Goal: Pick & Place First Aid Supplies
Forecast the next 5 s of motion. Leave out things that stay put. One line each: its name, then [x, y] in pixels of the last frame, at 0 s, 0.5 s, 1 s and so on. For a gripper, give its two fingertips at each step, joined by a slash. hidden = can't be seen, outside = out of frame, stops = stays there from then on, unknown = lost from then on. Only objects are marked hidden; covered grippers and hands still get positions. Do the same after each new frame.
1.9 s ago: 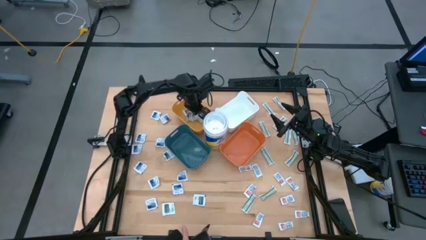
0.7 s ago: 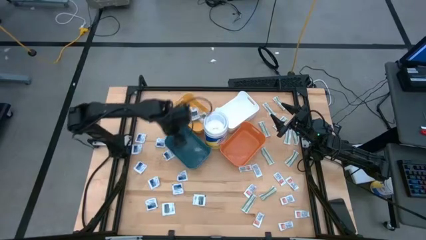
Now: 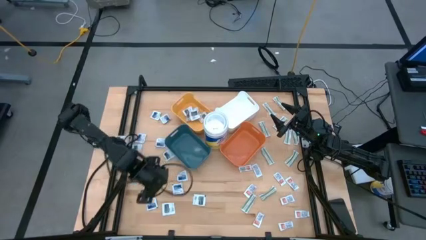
white and blue packet 1: [168, 209] [168, 209] hidden hidden hidden hidden hidden hidden [166, 147] [172, 136] [181, 119]
robot's left gripper: [159, 180]/[156, 194] [153, 193]/[151, 208] [164, 200]/[162, 216] [167, 200]/[165, 216] [167, 196]/[165, 210] [168, 203]/[167, 208] [168, 202]/[168, 202] [162, 183]/[162, 183] [163, 150]/[163, 150] [162, 125]/[162, 125] [167, 112]/[167, 112]

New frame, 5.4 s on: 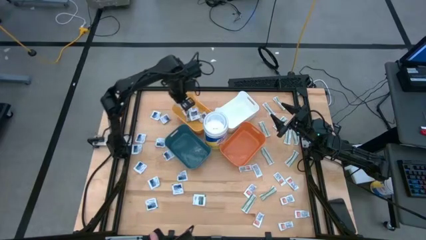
white and blue packet 1: [188, 105] [196, 112] [199, 114] [197, 114] stops
robot's left gripper: [178, 103]/[178, 103] [190, 109]/[190, 109] [192, 112]/[194, 114] [188, 105]/[195, 114] [180, 111]/[187, 121] [163, 140]/[164, 153] [166, 159]/[163, 172] [187, 173]/[182, 188] [199, 187]/[194, 203] [203, 194]/[198, 209] [201, 197]/[198, 205]

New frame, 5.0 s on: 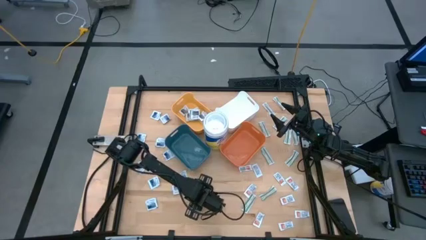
white and blue packet 2: hidden hidden hidden [174, 155] [181, 128] [186, 108] [186, 110] stops
robot's left gripper: [201, 197]/[198, 205] [189, 191]/[188, 191] [175, 180]/[175, 181] [174, 147]/[174, 148] [169, 117]/[170, 117] [183, 105]/[183, 105] [187, 109]/[189, 111] [177, 101]/[185, 108] [161, 102]/[170, 108] [150, 105]/[159, 108] [151, 114]/[160, 117]

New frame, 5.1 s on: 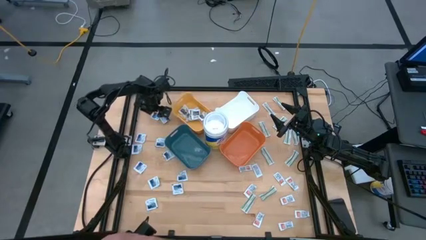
robot's left gripper: [151, 115]/[160, 118] [154, 115]/[158, 117] [156, 117]/[157, 117] [150, 113]/[157, 115] [150, 113]/[156, 115] [151, 119]/[154, 120] [155, 124]/[155, 124] [154, 124]/[160, 126] [154, 127]/[157, 129] [155, 126]/[156, 126] [151, 119]/[151, 119]

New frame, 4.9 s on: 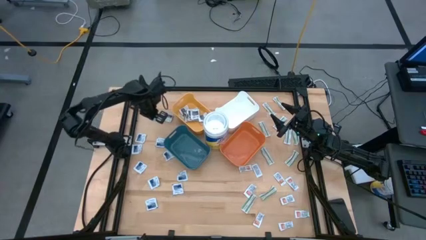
white and blue packet 3: [157, 117] [169, 127] [182, 143] [185, 146] stops
robot's left gripper: [153, 120]/[153, 120] [164, 124]/[164, 124] [178, 137]/[178, 137] [179, 141]/[180, 143] [174, 130]/[180, 137] [167, 113]/[173, 117] [167, 107]/[173, 112] [166, 111]/[172, 116] [168, 112]/[174, 116] [165, 118]/[171, 122] [168, 122]/[170, 123]

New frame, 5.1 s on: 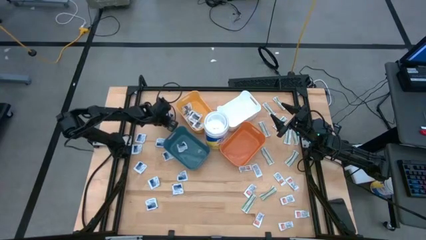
white and blue packet 4: hidden hidden [172, 135] [177, 145] [184, 150] hidden [193, 149] stops
robot's left gripper: [169, 123]/[170, 124] [165, 119]/[165, 119] [171, 123]/[171, 123] [176, 143]/[176, 143] [175, 146]/[175, 146] [176, 142]/[179, 149] [170, 131]/[177, 140] [154, 139]/[161, 148] [155, 144]/[162, 151] [159, 140]/[165, 148] [158, 145]/[162, 150]

